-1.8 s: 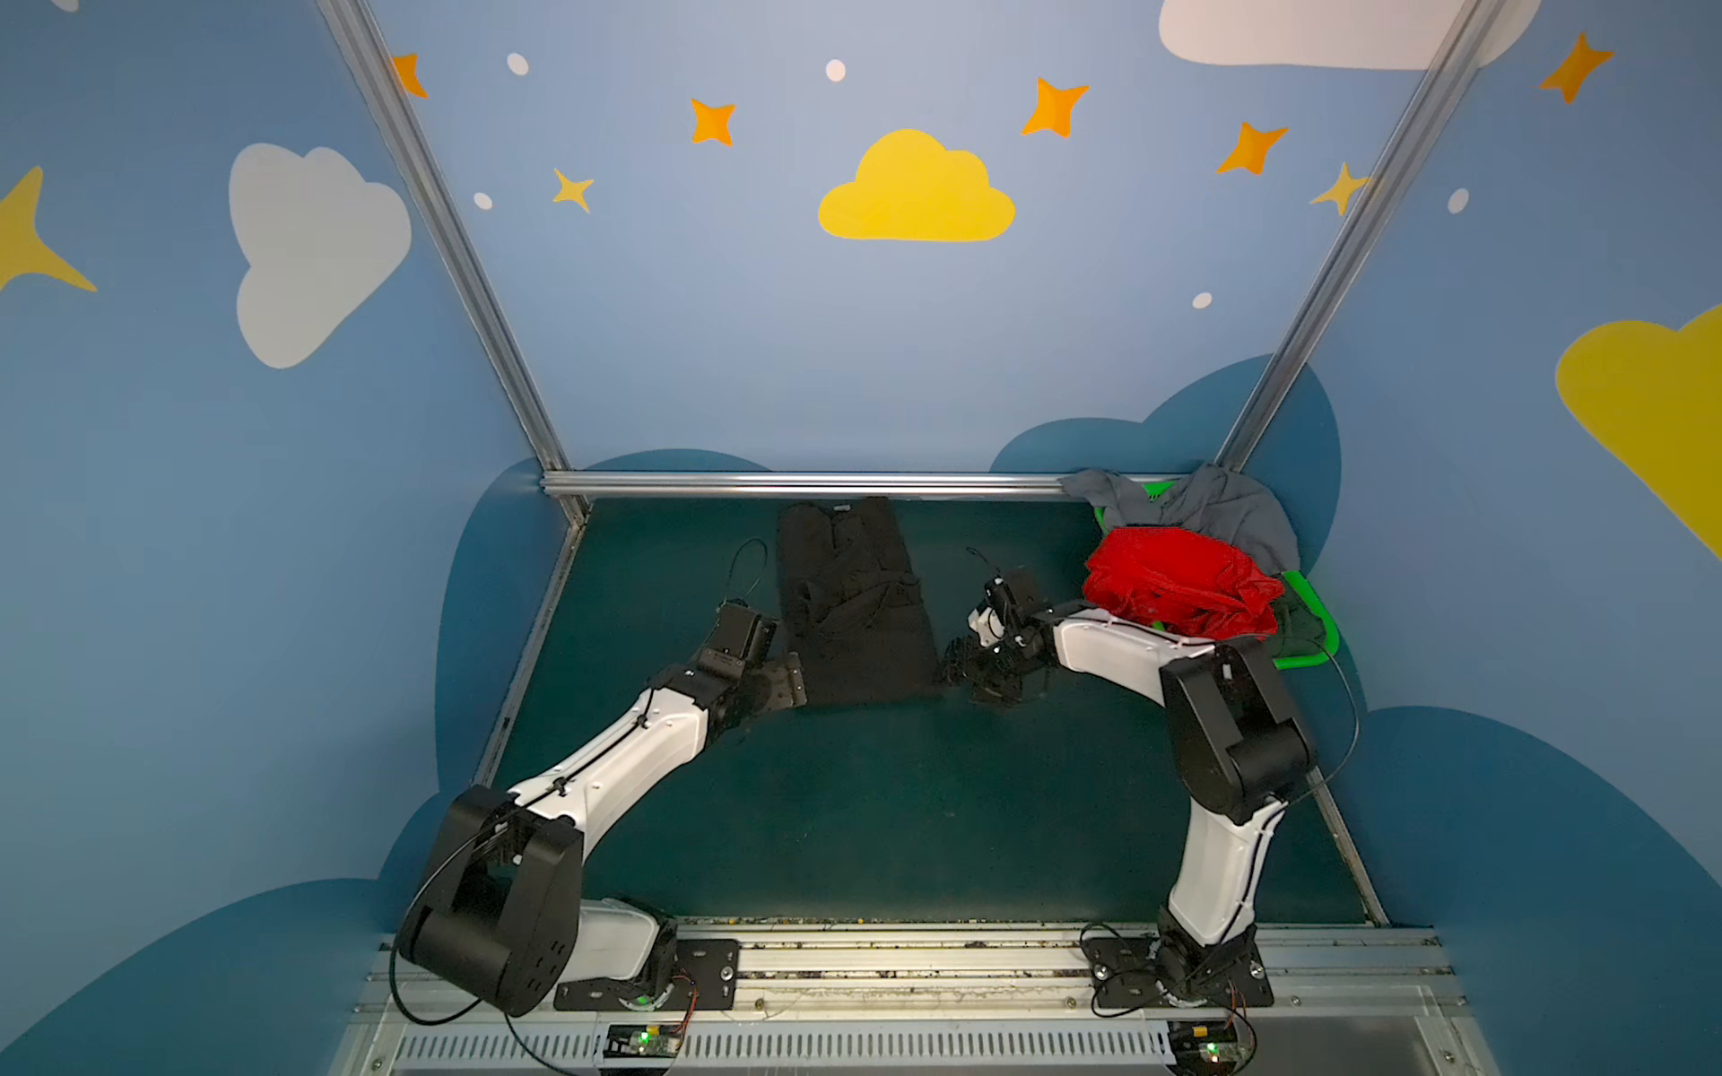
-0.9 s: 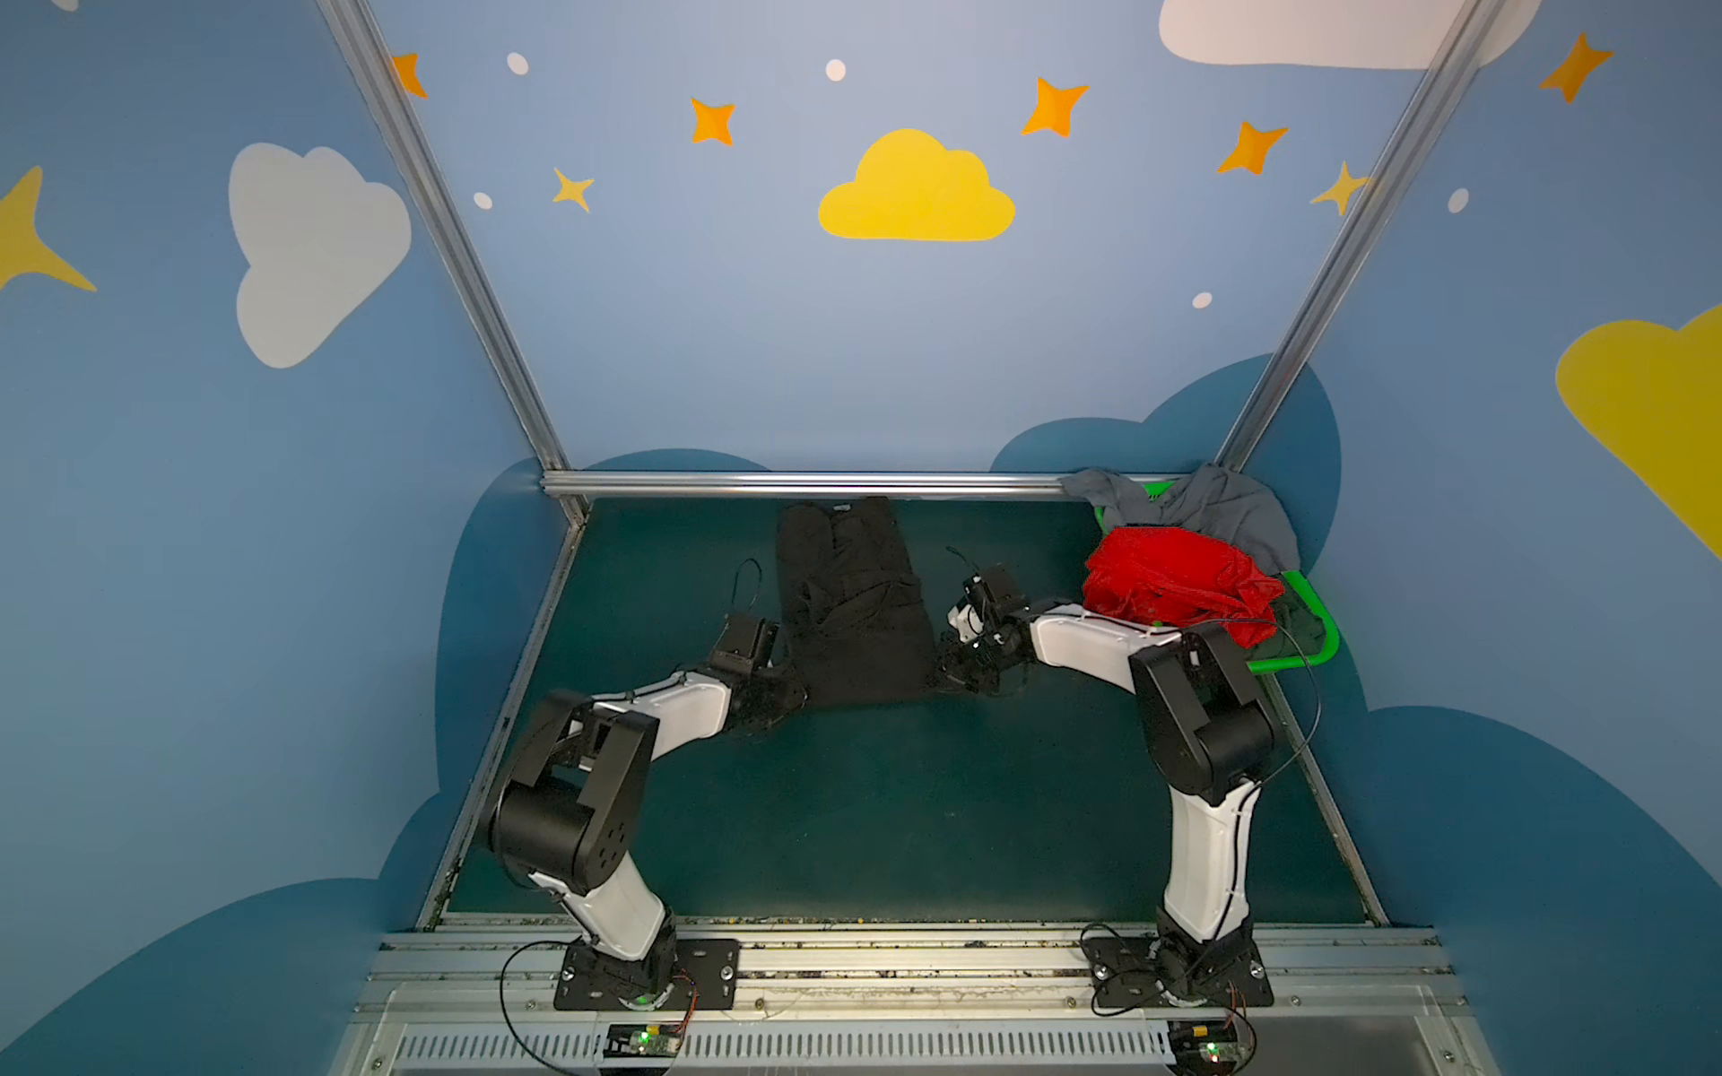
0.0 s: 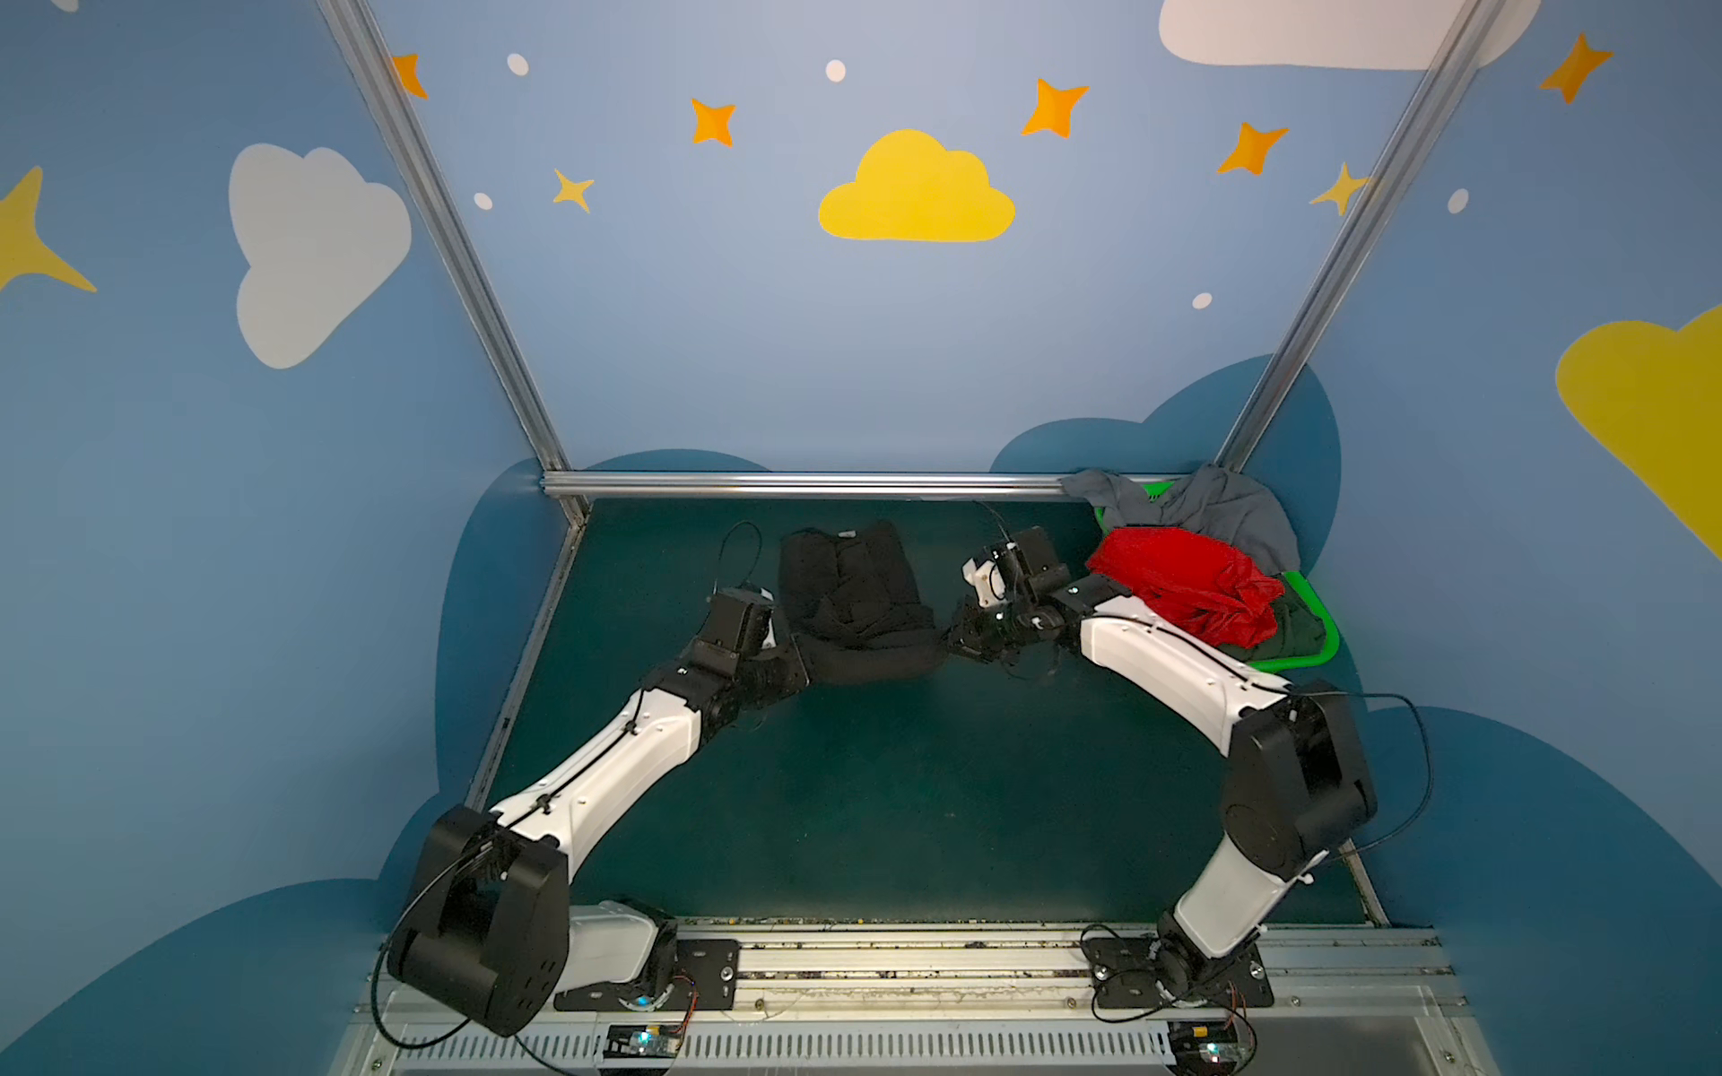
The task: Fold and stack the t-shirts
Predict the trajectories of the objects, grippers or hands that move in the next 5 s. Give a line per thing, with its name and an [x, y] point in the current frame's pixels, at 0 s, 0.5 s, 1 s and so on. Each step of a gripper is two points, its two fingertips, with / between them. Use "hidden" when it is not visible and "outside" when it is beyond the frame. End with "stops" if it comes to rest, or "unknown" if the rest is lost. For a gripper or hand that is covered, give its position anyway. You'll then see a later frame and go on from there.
black t-shirt: [858, 608] [856, 619] [864, 637] [869, 667] [870, 663] [871, 659] [872, 655] [872, 648] [872, 641] [878, 627] [878, 644]
left gripper: [807, 681]/[805, 670] [813, 697]/[810, 686] [811, 720]/[808, 710] [795, 711]/[789, 700] [807, 683]/[803, 672] [820, 655]/[816, 644] [830, 631]/[827, 620] [831, 623]/[828, 613] [827, 612]/[824, 601] [820, 619]/[817, 608] [811, 643]/[808, 632]
right gripper: [944, 646]/[944, 635] [939, 656]/[939, 646] [950, 680]/[950, 669] [955, 706]/[955, 695] [952, 677]/[952, 667] [949, 648]/[949, 639] [947, 624]/[947, 616] [944, 618]/[944, 610] [944, 609]/[944, 601] [956, 614]/[956, 605] [963, 630]/[963, 620]

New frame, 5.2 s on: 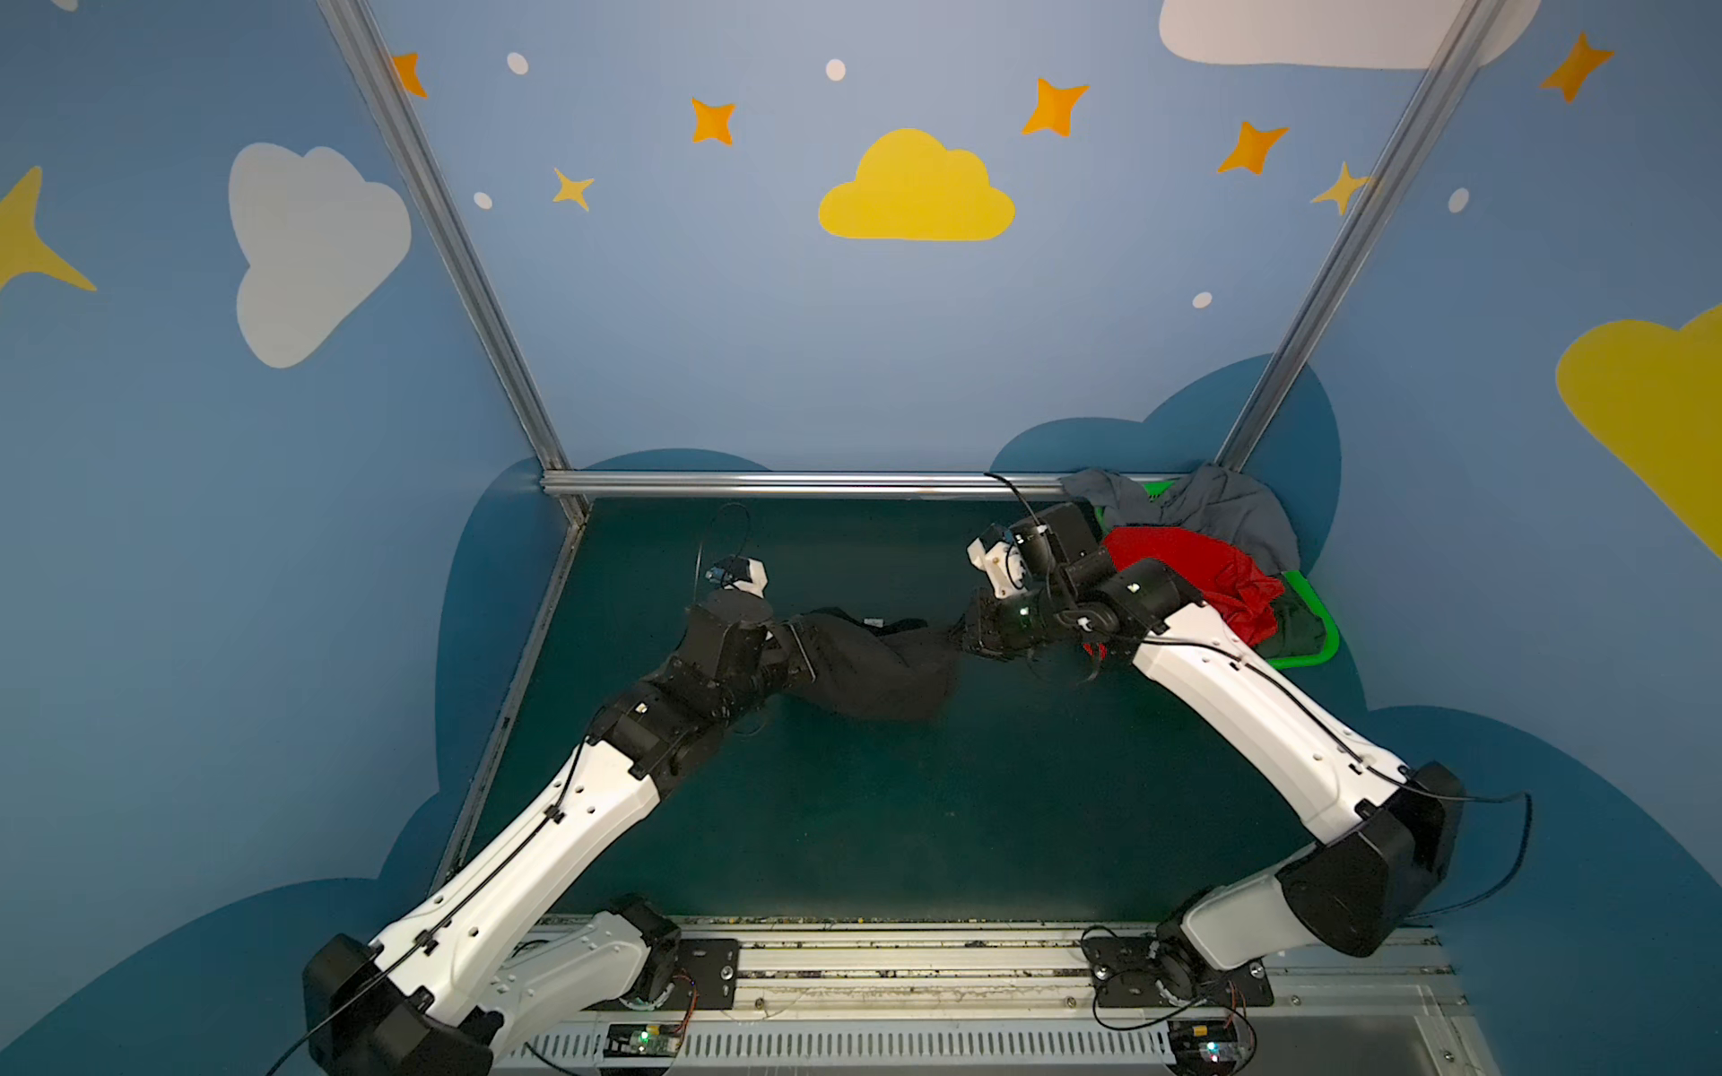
black t-shirt: [874, 664] [861, 675] [861, 654] [860, 658] [859, 656] [858, 654] [845, 651] [766, 611] [702, 579] [672, 568] [665, 565]
left gripper: [807, 659]/[805, 648] [810, 648]/[807, 638] [826, 578]/[829, 565] [815, 590]/[836, 565] [808, 627]/[824, 607] [802, 664]/[813, 648] [796, 651]/[805, 640] [724, 612]/[730, 601] [666, 582]/[671, 571] [644, 575]/[649, 562] [646, 587]/[631, 558]
right gripper: [963, 640]/[963, 629] [939, 627]/[939, 616] [952, 597]/[920, 576] [983, 609]/[931, 583] [1000, 631]/[946, 608] [1017, 654]/[961, 632] [1033, 667]/[977, 643] [1043, 670]/[988, 644] [1049, 672]/[995, 645] [1049, 670]/[995, 641] [1053, 662]/[1007, 634]

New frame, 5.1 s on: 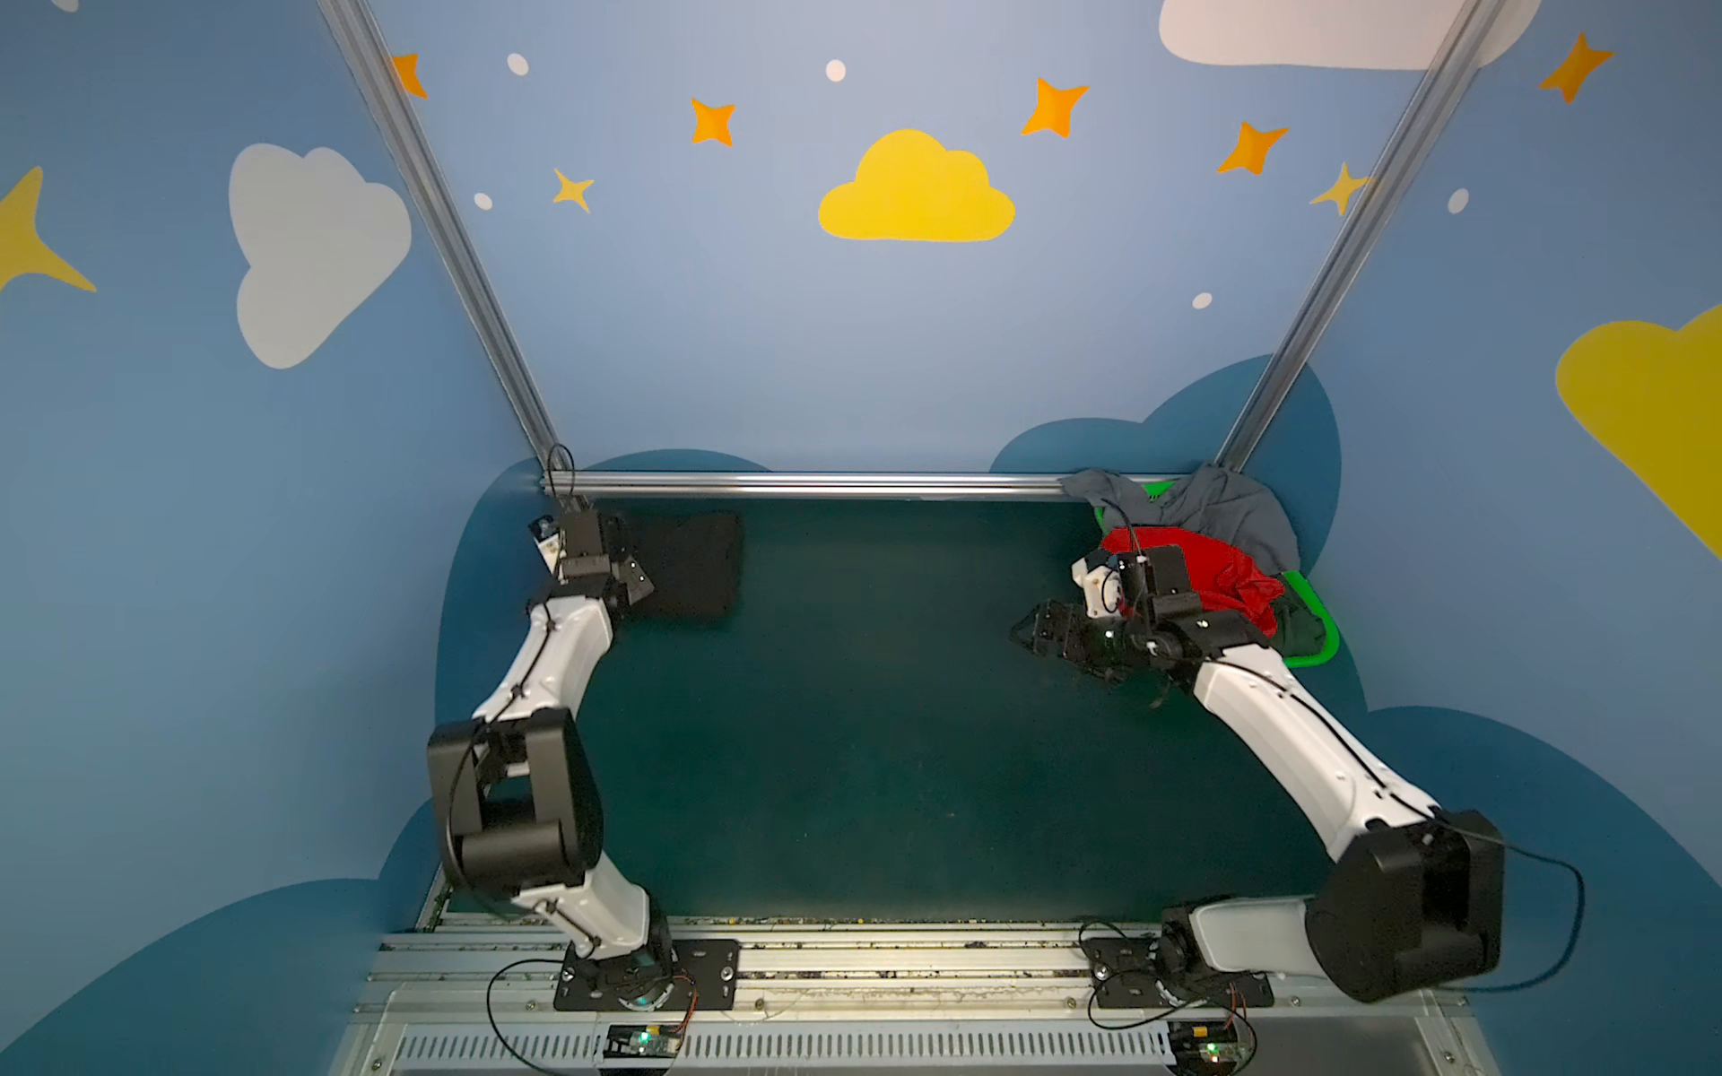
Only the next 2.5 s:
left gripper: [649, 592]/[627, 557] [670, 699]/[656, 672] [695, 688]/[681, 656] [716, 685]/[703, 649] stops
right gripper: [1055, 659]/[1012, 632] [1101, 707]/[1082, 683] [1127, 719]/[1109, 696] [1141, 721]/[1125, 698] [1125, 711]/[1109, 684] [1106, 707]/[1090, 678]

